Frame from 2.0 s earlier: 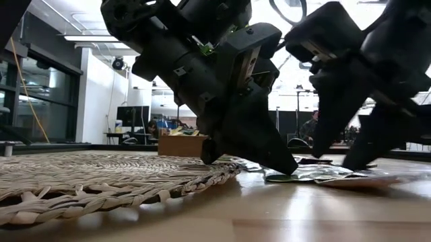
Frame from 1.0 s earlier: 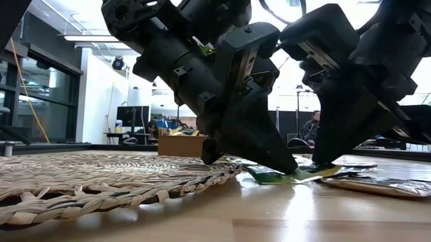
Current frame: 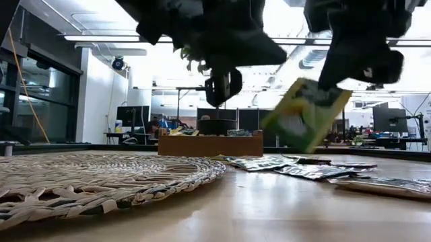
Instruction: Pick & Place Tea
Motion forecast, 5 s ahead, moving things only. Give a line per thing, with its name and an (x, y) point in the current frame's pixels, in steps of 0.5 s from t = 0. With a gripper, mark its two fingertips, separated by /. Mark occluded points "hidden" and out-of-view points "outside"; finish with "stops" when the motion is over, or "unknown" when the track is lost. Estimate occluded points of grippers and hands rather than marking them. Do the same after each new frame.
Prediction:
yellow-green lemon tea packet: (305, 115) (339, 91) (332, 98) (330, 100) (315, 96) (300, 92) (296, 98) (286, 103) (248, 102) (203, 95) (187, 118)
robot's left gripper: (281, 63)/(281, 63) (270, 65)/(270, 65) (288, 54)/(289, 47) (299, 77)/(304, 64) (300, 74)/(305, 61) (300, 74)/(305, 62) (302, 69)/(302, 69) (292, 84)/(292, 84) (244, 82)/(244, 82) (203, 82)/(203, 82) (188, 104)/(188, 104)
robot's right gripper: (326, 85)/(326, 85) (355, 61)/(355, 61) (350, 68)/(350, 68) (347, 72)/(347, 72) (338, 68)/(338, 68) (320, 63)/(320, 63) (317, 65)/(317, 65) (338, 80)/(337, 85) (379, 82)/(378, 86) (352, 79)/(354, 84) (327, 82)/(331, 87)

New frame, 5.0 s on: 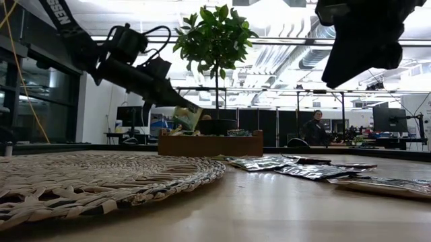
yellow-green lemon tea packet: (187, 118) (178, 129) (180, 133) (183, 131) stops
robot's left gripper: (188, 104)/(188, 104) (182, 121)/(182, 121) (186, 123)/(186, 123) (187, 121)/(188, 120) (192, 105)/(195, 95) (213, 96)/(216, 86) (246, 112)/(250, 101) (263, 129)/(269, 116) (282, 140)/(290, 126) (276, 145)/(287, 134) (272, 152)/(284, 141)
robot's right gripper: (327, 82)/(331, 87) (319, 86)/(323, 91) (315, 84)/(319, 89) (318, 86)/(322, 91) (333, 94)/(337, 98) (331, 119)/(332, 120) (323, 150)/(323, 150) (327, 159)/(327, 159) (331, 163)/(331, 163) (331, 163)/(331, 163) (325, 160)/(325, 160)

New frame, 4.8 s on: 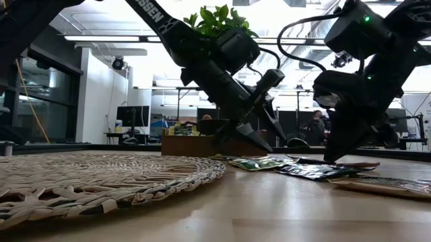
green tea packet: (260, 163) (260, 163) (261, 162) (261, 163) (262, 163) (267, 165) (273, 168) (269, 171) stops
dark foil tea packet: (315, 171) (315, 171) (315, 171) (315, 171) (315, 171) (320, 171) (329, 172) (332, 172) (334, 172) stops
robot's left gripper: (272, 150)/(284, 139) (271, 154)/(284, 143) (273, 168)/(287, 157) (277, 164)/(291, 153) (279, 164)/(293, 152) (283, 162)/(290, 156) (287, 159)/(288, 158) (287, 159)/(289, 158) (287, 159)/(289, 157) (287, 158)/(289, 157) (287, 159)/(293, 154)
robot's right gripper: (329, 162)/(329, 162) (324, 159)/(324, 159) (319, 156)/(319, 156) (319, 159)/(319, 159) (321, 160)/(321, 160) (320, 159)/(320, 159) (322, 160)/(322, 160) (323, 155)/(323, 155) (322, 148)/(322, 148) (336, 165)/(336, 165) (342, 172)/(342, 172)

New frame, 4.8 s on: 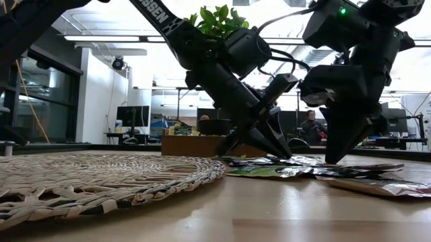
pink tea packet: (314, 162) (313, 162) (311, 162) (306, 163) (301, 164) (297, 164) (293, 164) (289, 163) stops
green tea packet: (268, 171) (268, 171) (267, 172) (264, 173) (261, 173) stops
robot's left gripper: (287, 158)/(290, 156) (292, 155)/(304, 142) (292, 155)/(305, 141) (292, 155)/(305, 141) (290, 156)/(304, 143) (278, 166)/(292, 153) (277, 167)/(291, 152) (279, 165)/(293, 148) (286, 155)/(293, 144) (285, 154)/(289, 149) (277, 159)/(289, 145)
robot's right gripper: (338, 171)/(338, 171) (340, 172)/(340, 172) (334, 168)/(334, 168) (340, 169)/(340, 169) (338, 182)/(338, 182) (328, 187)/(328, 187) (315, 183)/(315, 183) (312, 182)/(312, 182) (311, 182)/(311, 182) (312, 182)/(312, 182) (316, 184)/(316, 184)

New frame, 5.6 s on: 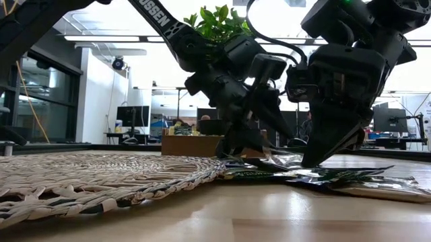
pink tea packet: (286, 160) (287, 155) (291, 155) (307, 152) (267, 139) (227, 126) (213, 120) (216, 118) (215, 127) (214, 130) (214, 135)
robot's left gripper: (279, 156)/(291, 138) (281, 150)/(288, 138) (284, 145)/(284, 145) (286, 143)/(286, 143) (265, 94)/(265, 94) (212, 108)/(212, 108) (206, 112)/(206, 112) (211, 110)/(211, 110) (210, 121)/(210, 121) stops
robot's right gripper: (318, 185)/(318, 185) (318, 185)/(318, 185) (315, 179)/(315, 179) (304, 99)/(304, 99) (328, 72)/(328, 72) (338, 68)/(338, 68) (334, 68)/(334, 68) (327, 71)/(327, 71) stops

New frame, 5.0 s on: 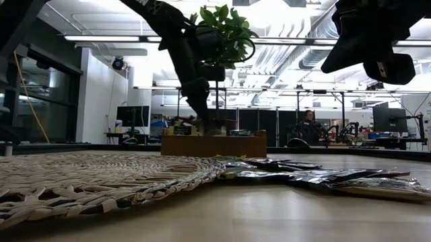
yellow foil tea packet: (226, 159) (226, 159) (226, 159) (226, 159) (226, 159) (227, 159) (231, 160) (237, 161) stops
robot's left gripper: (208, 121)/(208, 122) (202, 121)/(202, 121) (198, 113)/(198, 112) (161, 110)/(161, 110) (158, 123)/(158, 123) (161, 121)/(161, 121) (162, 119)/(162, 119) (183, 133)/(185, 130) (209, 145)/(220, 130) (216, 160)/(230, 145) (219, 164)/(234, 149)
robot's right gripper: (325, 71)/(325, 71) (293, 71)/(293, 71) (243, 118)/(243, 118) (239, 136)/(239, 136) (235, 148)/(235, 148) (234, 159)/(234, 159) (258, 175)/(258, 175) (262, 177)/(262, 177) (262, 178)/(262, 178) stops

